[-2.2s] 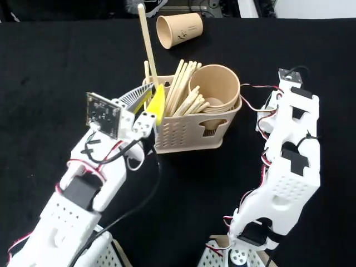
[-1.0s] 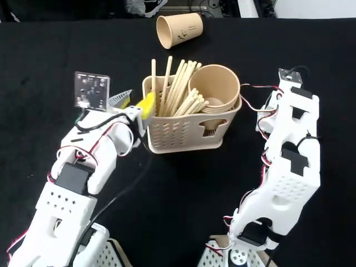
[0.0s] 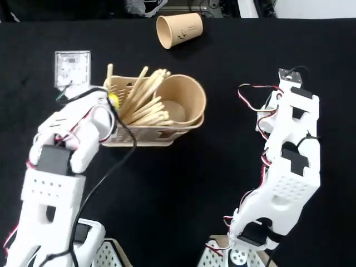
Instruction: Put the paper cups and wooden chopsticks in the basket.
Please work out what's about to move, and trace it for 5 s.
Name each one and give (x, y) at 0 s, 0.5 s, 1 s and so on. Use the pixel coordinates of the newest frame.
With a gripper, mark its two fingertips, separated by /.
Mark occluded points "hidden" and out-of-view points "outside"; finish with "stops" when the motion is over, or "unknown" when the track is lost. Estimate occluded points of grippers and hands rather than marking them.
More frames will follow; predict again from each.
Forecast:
wooden chopstick: (127, 101) (122, 99) (111, 100) (107, 101) stops
wooden chopstick: (108, 100) (113, 96) (104, 100) (97, 102) stops
beige plastic basket: (150, 111) (144, 113) (134, 116) stops
stack of paper cups: (178, 102) (166, 97) (155, 98) (152, 98) stops
bundle of wooden chopsticks: (141, 106) (134, 102) (125, 103) (122, 103) stops
left gripper: (89, 97)/(113, 96) (89, 93)/(115, 92) (54, 101)/(88, 95) (51, 126)/(78, 119) (64, 144)/(80, 141) (71, 155)/(77, 154) stops
right gripper: (270, 113)/(276, 114) (270, 113)/(276, 114) (270, 113)/(276, 114) (261, 119)/(266, 120) (246, 132)/(252, 132) (233, 147)/(239, 146) (230, 151)/(235, 150) (228, 154)/(234, 153) stops

